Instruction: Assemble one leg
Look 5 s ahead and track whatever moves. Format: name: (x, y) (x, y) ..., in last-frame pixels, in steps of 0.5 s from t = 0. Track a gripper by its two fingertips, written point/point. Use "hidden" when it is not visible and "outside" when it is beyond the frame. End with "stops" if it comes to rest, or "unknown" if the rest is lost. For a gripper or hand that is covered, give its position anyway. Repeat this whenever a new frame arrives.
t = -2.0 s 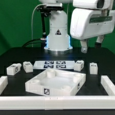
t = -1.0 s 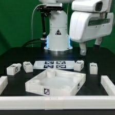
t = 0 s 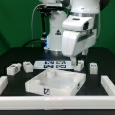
white square tabletop: (56, 83) (56, 83) (56, 83) (56, 84) (56, 85) (58, 85) (66, 87) (67, 87) (79, 87) (84, 87) (84, 87)
robot gripper: (74, 66)/(84, 60) (71, 71)/(78, 66) (68, 75)/(72, 72) (66, 79)/(67, 77) (66, 78)/(67, 77) (67, 78)/(67, 77) (67, 79)/(67, 78) (68, 79)/(68, 78) (78, 80)/(77, 78) (82, 81)/(81, 79) (83, 83)/(79, 73)

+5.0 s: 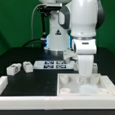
robot gripper: (83, 83)/(79, 73) (83, 84)/(79, 73) (81, 77)/(78, 68) (79, 70)/(80, 64) (76, 69)/(90, 65) (80, 66)/(101, 65) (85, 66)/(107, 65) (83, 66)/(104, 66) (82, 67)/(103, 67) (83, 67)/(103, 68) (82, 70)/(102, 70)

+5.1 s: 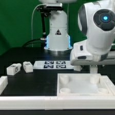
white table leg with tags: (94, 68) (94, 68) (93, 68) (93, 62) (94, 57) (95, 57) (95, 58) (97, 56) (93, 58) (91, 63) (94, 66)
robot gripper: (82, 70)/(102, 70) (88, 70)/(98, 71) (89, 70)/(98, 71) (89, 63)/(97, 64) (89, 58)/(98, 58) (90, 57)/(100, 57) (89, 58)/(100, 57) (91, 56)/(102, 55) (87, 59)/(99, 57) (85, 63)/(98, 62) (87, 67)/(100, 65)

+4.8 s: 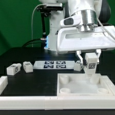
white square tabletop: (84, 87) (84, 87) (84, 87) (84, 87) (83, 87) (81, 87) (79, 86) stops
white table leg with tags: (91, 65) (99, 68) (102, 71) (104, 73) (105, 76) (102, 78) (100, 78) stops
robot gripper: (84, 66)/(97, 64) (92, 69)/(106, 67) (95, 72)/(109, 69) (97, 74)/(111, 71) (98, 76)/(112, 74) (95, 78)/(109, 76) (92, 79)/(107, 76) (87, 80)/(109, 78) (87, 79)/(110, 77) (87, 76)/(112, 72) (86, 77)/(111, 73)

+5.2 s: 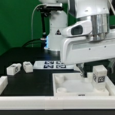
white square tabletop: (79, 86) (79, 86) (79, 86) (80, 87) (81, 87) (84, 87) stops
white table leg with tags: (100, 79) (100, 79) (100, 79) (101, 79) (101, 79) (102, 78) (103, 79) stops
robot gripper: (85, 78)/(111, 73) (88, 79)/(113, 73) (94, 77)/(111, 74) (94, 76)/(110, 74) (95, 75)/(109, 75) (96, 73)/(108, 76) (98, 72)/(109, 78) (94, 74)/(113, 78) (91, 77)/(114, 75) (93, 78)/(114, 74) (97, 78)/(111, 76)

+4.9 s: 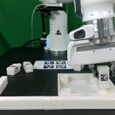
robot gripper: (97, 78)/(111, 76) (96, 77)/(111, 77) (99, 75)/(111, 78) (100, 74)/(112, 78) (98, 76)/(113, 78) (96, 77)/(114, 77) (97, 77)/(114, 76) (98, 77)/(113, 77) (98, 76)/(113, 79) (98, 75)/(113, 80) (98, 74)/(113, 81)

